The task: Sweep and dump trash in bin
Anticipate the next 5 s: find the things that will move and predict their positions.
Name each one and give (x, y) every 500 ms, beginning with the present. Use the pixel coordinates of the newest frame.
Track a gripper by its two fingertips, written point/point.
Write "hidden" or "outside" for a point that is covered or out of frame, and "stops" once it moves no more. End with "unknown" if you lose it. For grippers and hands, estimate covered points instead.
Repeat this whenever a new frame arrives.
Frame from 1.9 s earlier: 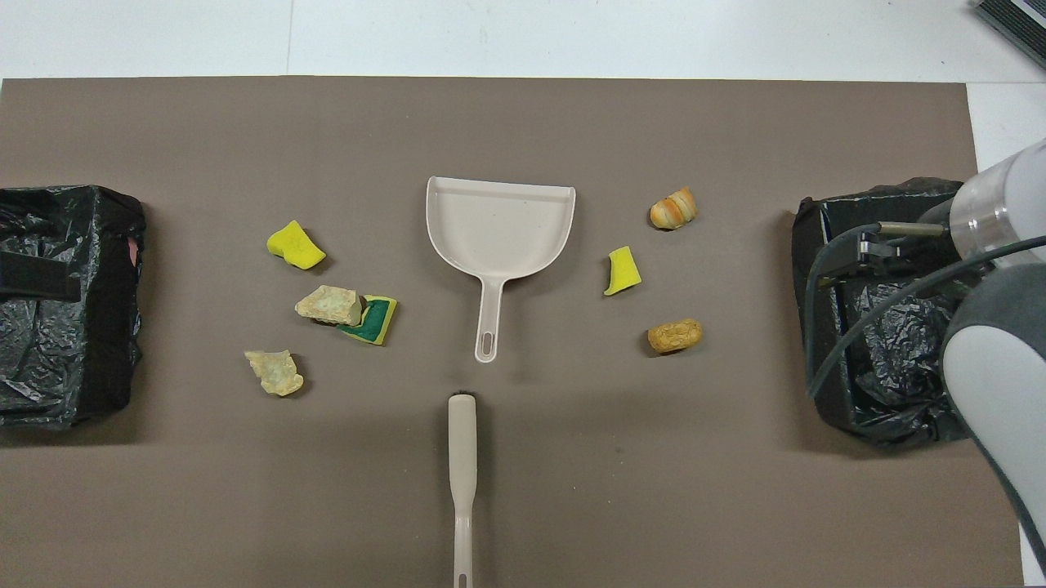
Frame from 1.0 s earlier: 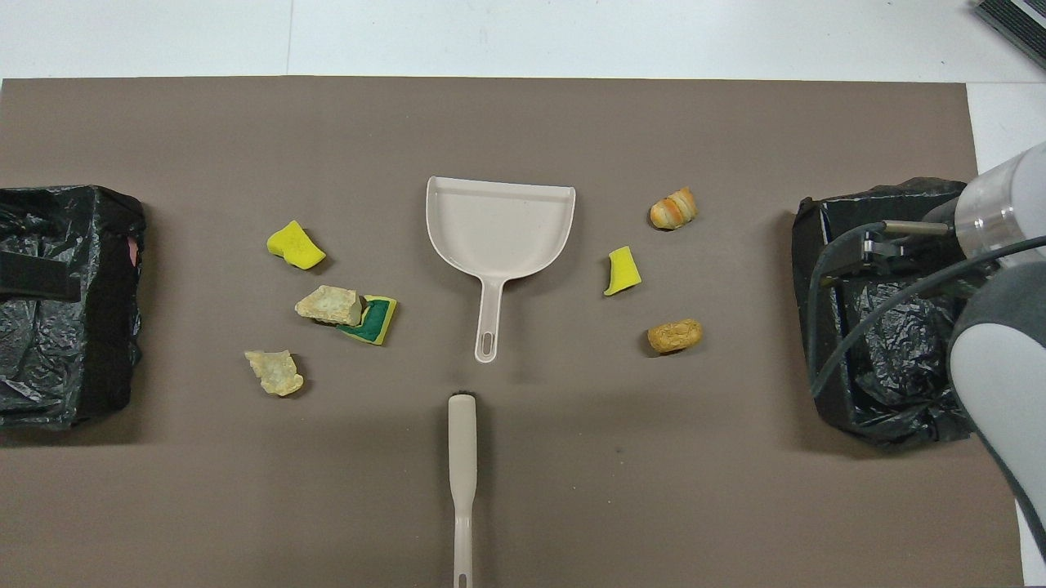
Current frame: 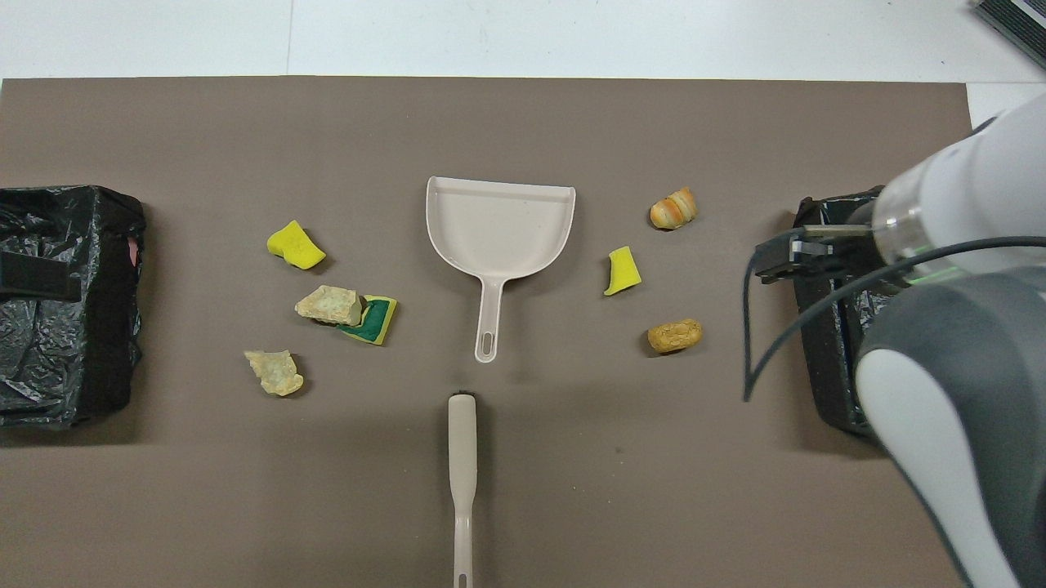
beige dustpan: (499, 242) (499, 242) (499, 242) (499, 242) (501, 238) (511, 212) (527, 206) (557, 216) (553, 235) (518, 259) (511, 261)
robot's left gripper: (67, 289)/outside (81, 297)/outside (130, 346)/(35, 352) (145, 354)/(53, 359) (151, 356)/(59, 361) (273, 391)/(187, 392) (449, 481)/(370, 478) (496, 521)/(430, 519) (499, 547)/(434, 547) (495, 546)/(438, 547) (468, 549)/(451, 549)
robot's right gripper: (854, 279)/(766, 273) (625, 292)/(553, 279) (531, 308)/(467, 295) (512, 303)/(458, 294) (499, 300)/(479, 296) (529, 263)/(508, 263) (585, 252)/(568, 265) (635, 228)/(627, 247) (624, 234)/(622, 254) (587, 238)/(587, 258) (575, 239)/(576, 259)

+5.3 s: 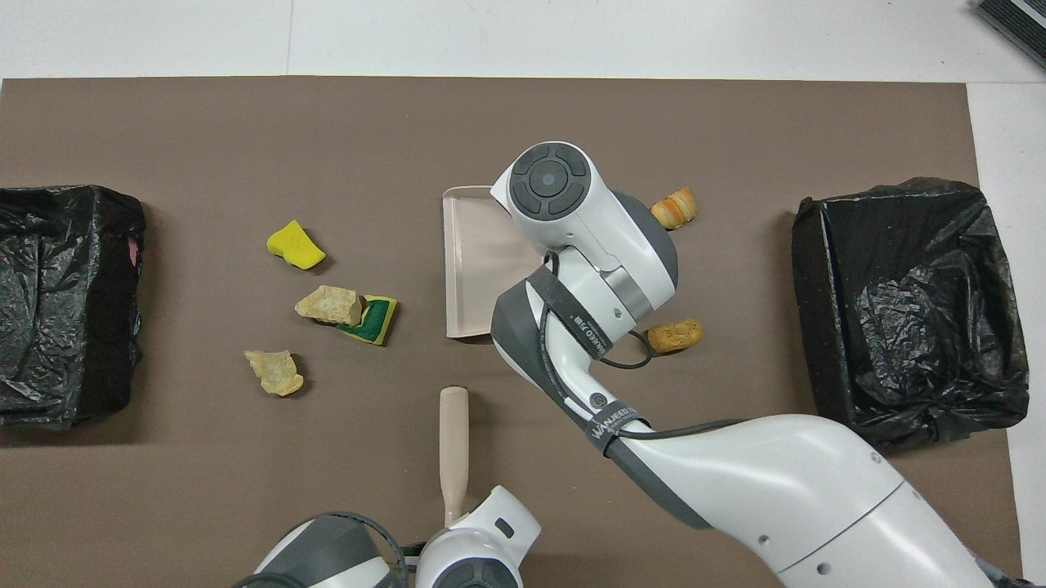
beige hand brush: (454, 488) (354, 451) (202, 398) (185, 396) (247, 385) (353, 344) (411, 300) (380, 284) (307, 284) (272, 286) (310, 296)
yellow sponge piece: (296, 245) (296, 245) (296, 245) (296, 245) (296, 245) (296, 245) (296, 245) (296, 245) hidden (297, 245) (339, 248)
green and yellow sponge piece: (371, 319) (371, 319) (371, 319) (371, 319) (379, 320) (425, 306) (482, 279) (491, 276) stops
oblong beige chunk: (330, 305) (330, 305) (330, 305) (330, 305) (340, 304) (389, 287) (448, 262) (459, 264) stops
jagged pale yellow chunk: (275, 372) (275, 372) (275, 372) (275, 372) (305, 364) (388, 334) (446, 304) stops
robot's left gripper: (448, 542)/(429, 544) (317, 480)/(297, 486) (201, 442)/(182, 451) (249, 435)/(231, 441) (327, 416)/(311, 420) (400, 380)/(384, 385) (443, 335)/(429, 342) (397, 326)/(382, 334) (263, 339)/(245, 341) (260, 338)/(242, 339) (348, 347)/(332, 351)

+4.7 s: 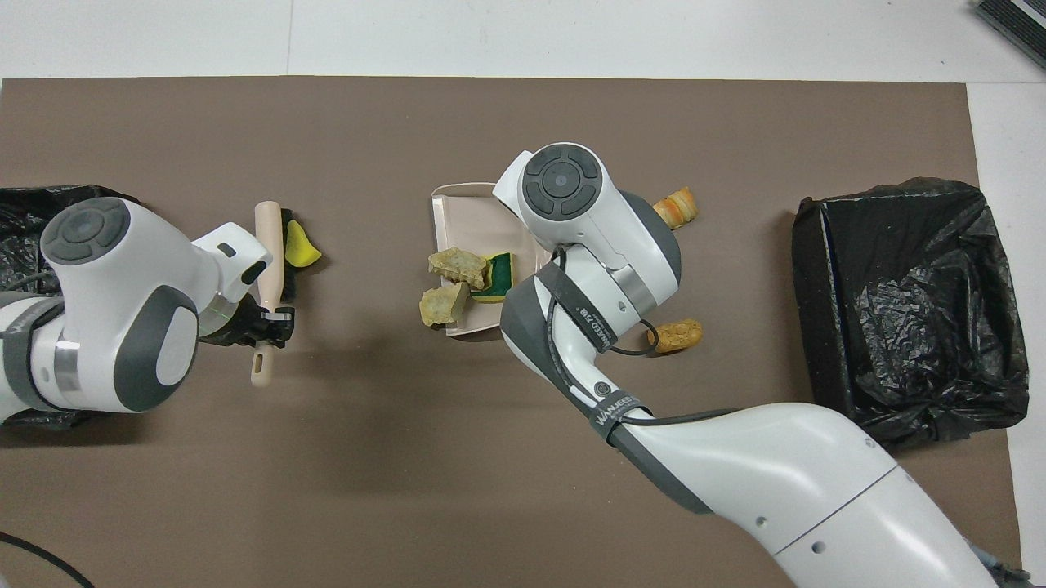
beige dustpan: (503, 258) (503, 258) (503, 258) (503, 258) (503, 255) (504, 251) (512, 243) (515, 243) (521, 250) (526, 253) (531, 253)
beige hand brush: (270, 289) (333, 300) (396, 318) (440, 318) (431, 324) (425, 325) (379, 289) (358, 277) (382, 284) (449, 292) (460, 305)
yellow sponge piece: (299, 245) (363, 250) (420, 258) (459, 248) (452, 249) (449, 250) (431, 237) (425, 233) (428, 239) (473, 226) (490, 218)
green and yellow sponge piece: (492, 278) (492, 278) (507, 272) (523, 268) (522, 267) (521, 265) (530, 257) (533, 256) (541, 260) (552, 265) (555, 268)
oblong beige chunk: (459, 266) (459, 266) (474, 269) (501, 259) (498, 253) (497, 249) (499, 240) (500, 239) (505, 248) (521, 247) (527, 244)
jagged pale yellow chunk: (443, 304) (443, 304) (452, 304) (479, 300) (477, 298) (476, 297) (483, 290) (487, 290) (496, 298) (505, 302) (508, 302)
robot's left gripper: (277, 339)/(260, 341) (382, 356)/(366, 359) (444, 373)/(428, 377) (464, 362)/(448, 367) (447, 372)/(431, 377) (433, 358)/(416, 363) (406, 337)/(389, 343) (365, 326)/(349, 329) (414, 337)/(398, 340) (478, 343)/(462, 347) (480, 348)/(464, 352)
robot's right gripper: (572, 230)/(574, 250) (573, 230)/(576, 249) (573, 230)/(576, 249) (573, 230)/(576, 249) (574, 228)/(577, 247) (579, 223)/(582, 242) (589, 219)/(591, 238) (587, 216)/(589, 235) (595, 220)/(599, 239) (600, 221)/(605, 240) (603, 220)/(607, 239)

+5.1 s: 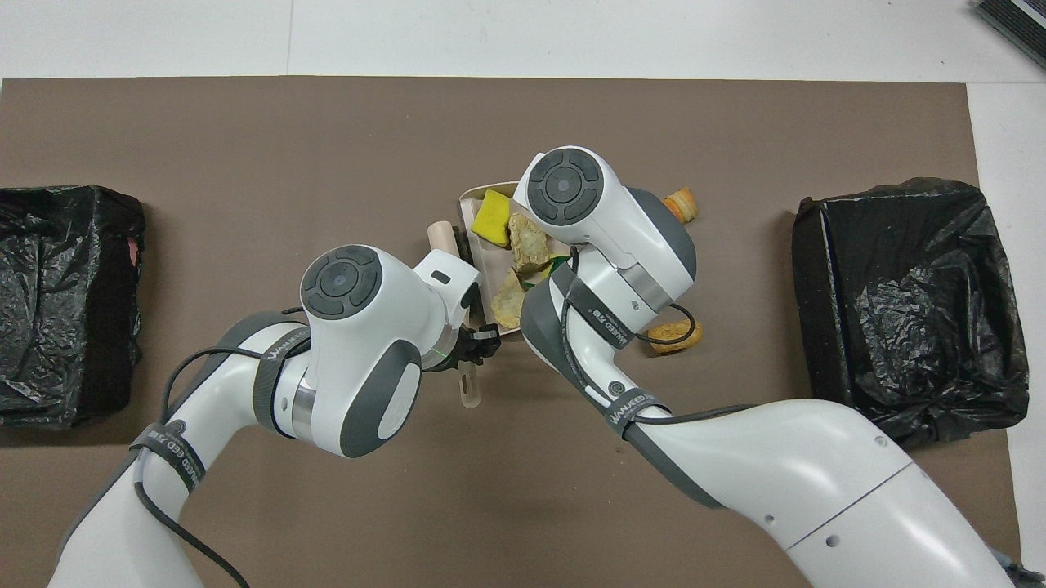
beige dustpan: (533, 253) (541, 250) (563, 215) (735, 189) (796, 200) (941, 305) (982, 313) (950, 310) (965, 310) (969, 309) (968, 301)
beige hand brush: (458, 309) (433, 304) (416, 318) (445, 416) (451, 438) (451, 441) (453, 446) stops
yellow sponge piece: (492, 217) (497, 214) (524, 173) (697, 137) (759, 146) (906, 254) (934, 264) (877, 260) stops
green and yellow sponge piece: (556, 268) (560, 266) (579, 244) (750, 232) (811, 247) (961, 343) (998, 347) (942, 336) hidden hidden hidden
oblong beige chunk: (528, 243) (533, 239) (558, 202) (733, 177) (795, 189) (941, 295) (974, 302) (901, 304) (873, 312) stops
jagged pale yellow chunk: (508, 302) (513, 297) (533, 261) (695, 244) (754, 257) (900, 355) (936, 364) (881, 361) (857, 369) stops
robot's left gripper: (476, 356)/(460, 360) (451, 349)/(435, 354) (439, 408)/(420, 410) (461, 479)/(443, 481) (464, 487)/(446, 489) (463, 486)/(446, 488) (476, 485)/(433, 490) (479, 472)/(417, 481) (414, 382)/(355, 401) (280, 341)/(217, 356) (175, 318)/(100, 330)
robot's right gripper: (605, 220)/(609, 238) (609, 218)/(614, 236) (672, 174)/(672, 196) (844, 165)/(842, 191) (990, 243)/(986, 268) outside outside outside outside outside outside

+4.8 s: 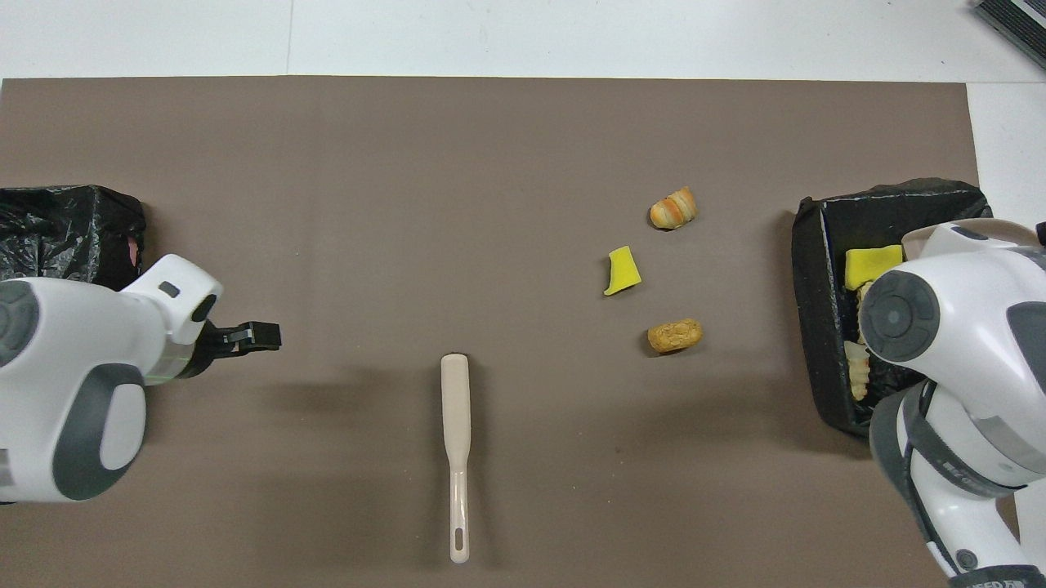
beige dustpan: (971, 305) (962, 293) (958, 288) (970, 288) (982, 278) (923, 257) (841, 235) (775, 216) (724, 204) (708, 208) (710, 211)
robot's left gripper: (199, 331)/(130, 342) (125, 303)/(39, 314) (85, 271)/outside (94, 274)/outside (86, 283)/outside stops
robot's right gripper: outside outside outside outside outside outside (940, 283)/(919, 303) (820, 274)/(796, 289) (779, 288)/(754, 299) (770, 291)/(745, 303) (772, 297)/(746, 308)

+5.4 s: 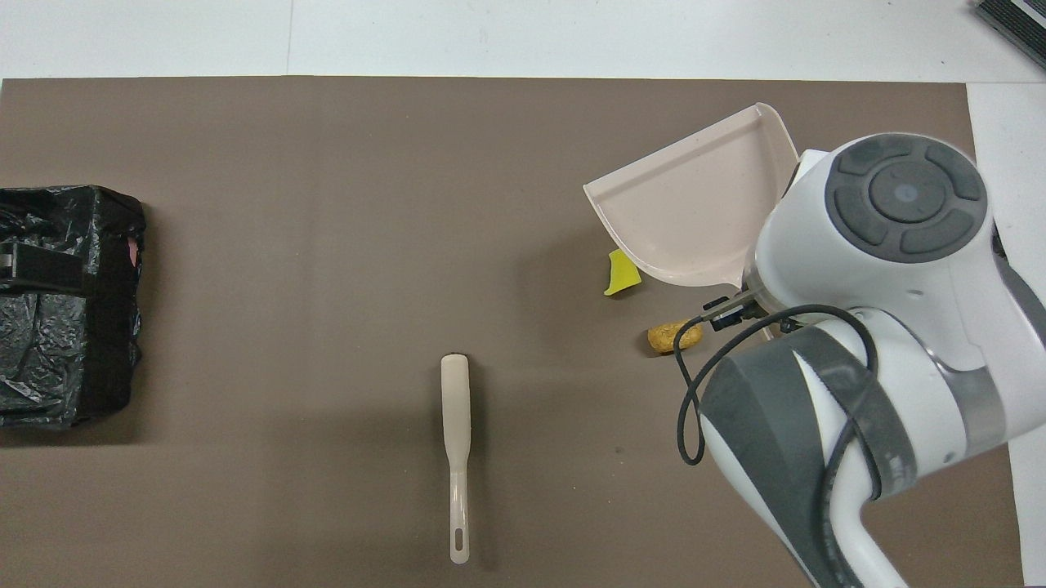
beige dustpan: (711, 214) (707, 216) (697, 220) (632, 216) (558, 193) (539, 187) (536, 186) (527, 193) stops
robot's right gripper: (775, 296)/(749, 307) (775, 297)/(749, 307) (774, 297)/(748, 308) (689, 300)/(665, 308) (599, 264)/(576, 270) (581, 264)/(559, 270) (580, 264)/(558, 269) (557, 276)/(535, 282) (557, 276)/(535, 282) (562, 268)/(539, 272) (556, 251)/(535, 250)

